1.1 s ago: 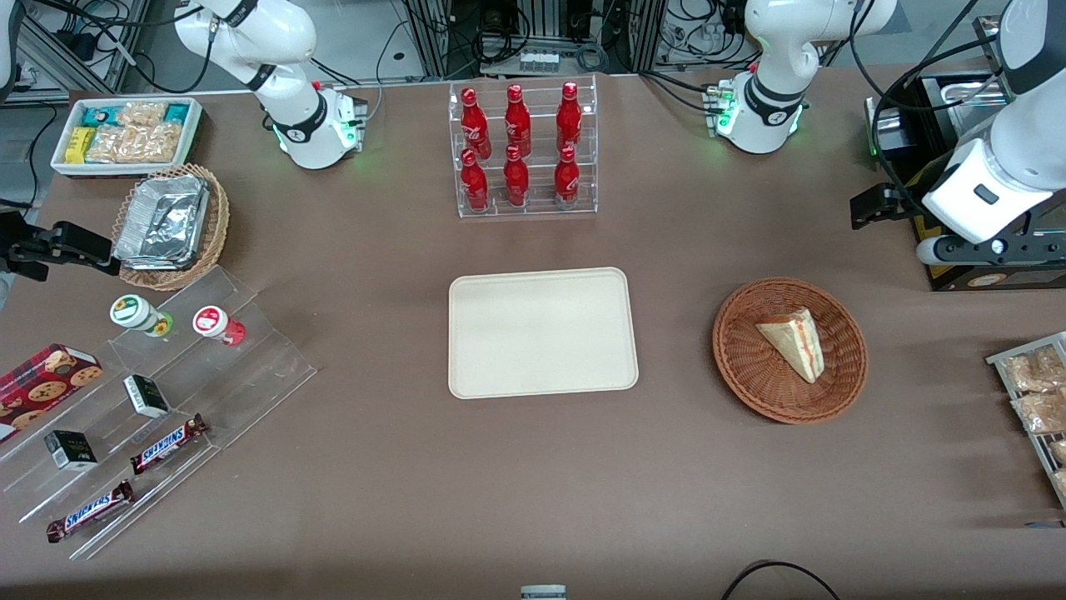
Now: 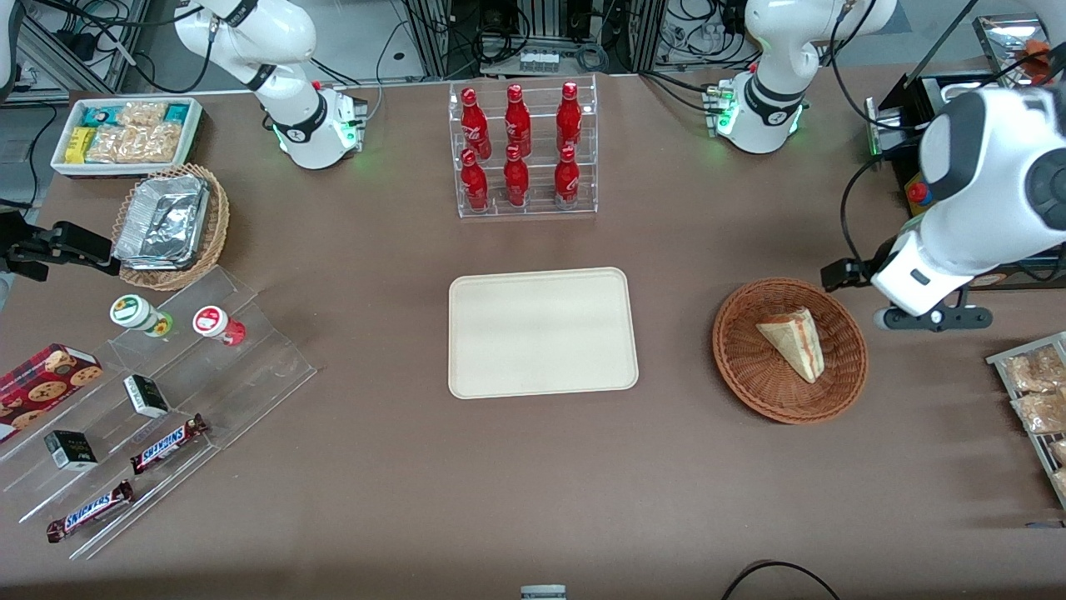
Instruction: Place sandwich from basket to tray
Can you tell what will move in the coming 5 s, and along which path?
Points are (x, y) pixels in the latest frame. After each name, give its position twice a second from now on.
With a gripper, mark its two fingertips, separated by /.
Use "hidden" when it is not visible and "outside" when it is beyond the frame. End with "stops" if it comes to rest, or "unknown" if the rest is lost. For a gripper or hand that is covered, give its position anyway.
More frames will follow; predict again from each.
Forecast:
triangular sandwich: (794, 342) (794, 342) (794, 342) (794, 342) (794, 342) (794, 339) (755, 329) (675, 328) (590, 328) (551, 329) (551, 331)
gripper: (831, 286)/(889, 285) (810, 310)/(861, 303) (800, 334)/(839, 309) (789, 339)/(823, 313) (783, 338)/(813, 315) (793, 328)/(802, 321) (761, 309)/(768, 306) (673, 300)/(681, 298) (584, 301)/(592, 300) (545, 305)/(552, 304) (543, 310)/(550, 308)

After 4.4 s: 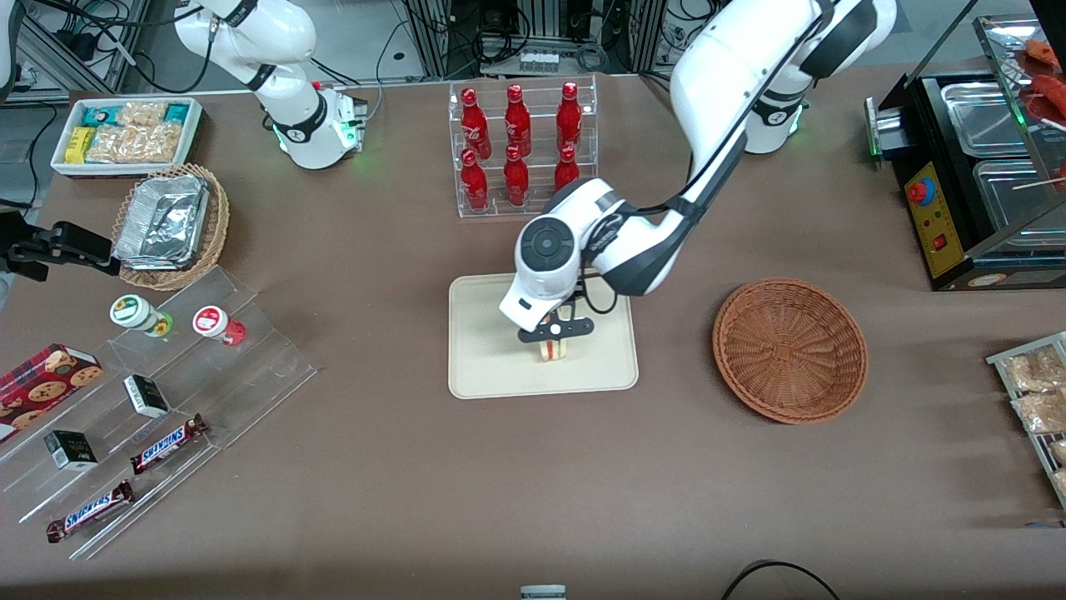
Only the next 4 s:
gripper: (548, 305)/(555, 304) (543, 308)/(549, 307) (547, 316)/(553, 315) (528, 322)/(563, 315) (540, 315)/(591, 306) (620, 312)/(677, 312) (738, 317)/(798, 319) (771, 299)/(833, 302) (801, 270)/(864, 272)

